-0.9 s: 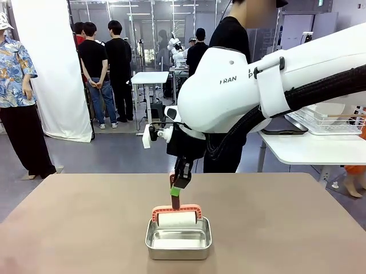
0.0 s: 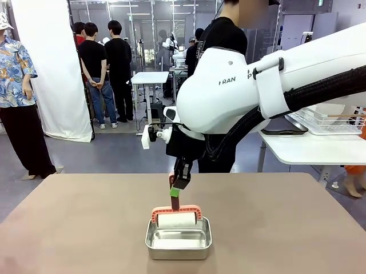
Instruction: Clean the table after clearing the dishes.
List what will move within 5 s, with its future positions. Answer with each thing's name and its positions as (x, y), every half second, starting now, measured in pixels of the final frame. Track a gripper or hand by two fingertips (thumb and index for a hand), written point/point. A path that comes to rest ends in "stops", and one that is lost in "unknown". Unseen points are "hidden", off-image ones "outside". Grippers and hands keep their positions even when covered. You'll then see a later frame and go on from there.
pink lint roller: (176, 209) (177, 212) (179, 215) (179, 216) stops
robot's right gripper: (173, 191)/(172, 195) (176, 203)/(176, 208) (178, 202)/(177, 207) (177, 199)/(177, 203) (177, 203)/(176, 207) (176, 203)/(176, 207) (176, 203)/(176, 207) (176, 199)/(175, 210) (176, 194)/(175, 209) (179, 184)/(178, 201) (179, 185)/(178, 202)

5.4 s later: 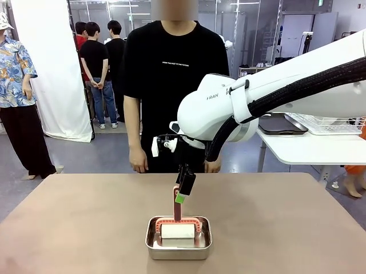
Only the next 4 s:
human hand on the right: (206, 171)/(209, 174) (197, 170)/(199, 173) (198, 170)/(200, 174) (198, 172)/(201, 175) (198, 172)/(202, 175) stops
robot's right gripper: (179, 185)/(178, 202) (179, 185)/(178, 202) (184, 165)/(179, 177) (226, 151)/(223, 140) (285, 149)/(292, 126) (347, 152)/(356, 127) outside outside outside

